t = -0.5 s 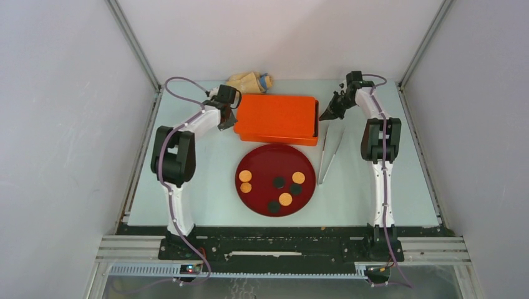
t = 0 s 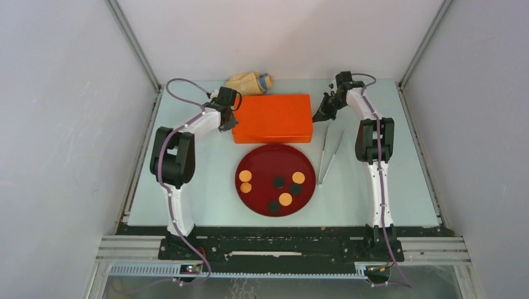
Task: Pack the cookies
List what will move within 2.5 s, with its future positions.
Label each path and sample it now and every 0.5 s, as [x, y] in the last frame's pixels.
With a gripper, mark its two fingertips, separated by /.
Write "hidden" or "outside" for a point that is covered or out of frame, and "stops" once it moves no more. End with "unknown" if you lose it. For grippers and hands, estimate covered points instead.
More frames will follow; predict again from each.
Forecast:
left gripper: [236, 125]/[238, 122] [229, 116]/[231, 113] [244, 122]/[246, 120] [253, 121]/[254, 119] [252, 121]/[254, 119] [243, 116]/[245, 114]
right gripper: [312, 120]/[313, 122] [308, 125]/[309, 127] [322, 107]/[324, 109] [295, 119]/[297, 121] [299, 127]/[300, 129] [300, 117]/[302, 119]

